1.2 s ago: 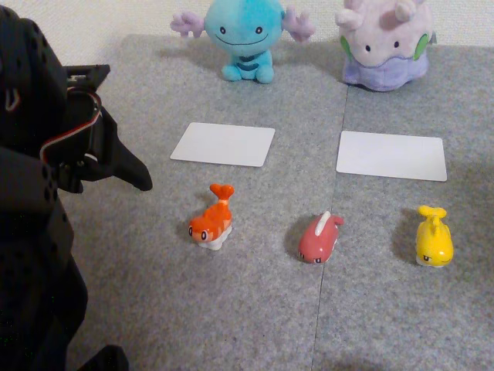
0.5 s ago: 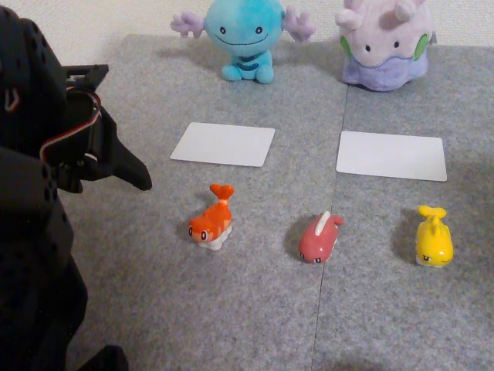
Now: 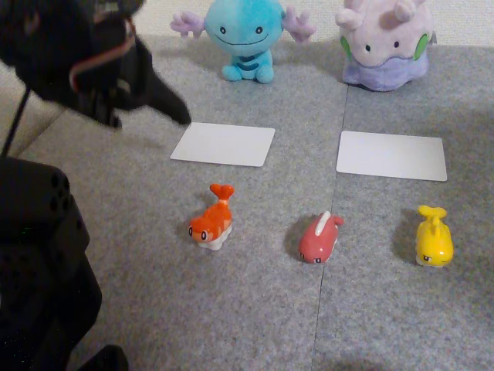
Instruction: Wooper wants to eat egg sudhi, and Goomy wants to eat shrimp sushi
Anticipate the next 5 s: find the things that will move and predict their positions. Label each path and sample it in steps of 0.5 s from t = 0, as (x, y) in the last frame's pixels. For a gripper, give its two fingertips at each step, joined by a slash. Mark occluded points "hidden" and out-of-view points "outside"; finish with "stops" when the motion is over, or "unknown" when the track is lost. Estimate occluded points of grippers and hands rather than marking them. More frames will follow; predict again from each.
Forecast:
orange shrimp sushi fish figure: (212, 220) (212, 220) (212, 220) (212, 220) (212, 220) (210, 220) (203, 220) hidden (171, 181) stops
gripper: (129, 134)/(170, 132) (158, 105)/(204, 102) (162, 164)/(213, 157) (184, 222)/(233, 219) (187, 241)/(234, 239) (184, 240)/(225, 239) (184, 250)/(196, 250) (184, 249)/(186, 249) (174, 167)/(212, 156) (134, 178)/(180, 154) (143, 193)/(181, 166)

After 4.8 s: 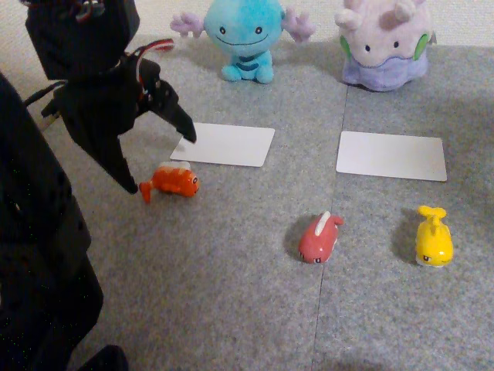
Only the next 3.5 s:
orange shrimp sushi fish figure: (171, 181) (172, 181) (173, 182) (169, 185) (172, 194) (178, 198) (185, 197) (191, 196)
gripper: (140, 199)/(182, 171) (140, 216)/(178, 194) (153, 224)/(186, 206) (162, 216)/(187, 200) (162, 213)/(170, 208) (204, 161)/(209, 159) (191, 168)/(236, 149) (181, 219)/(216, 202)

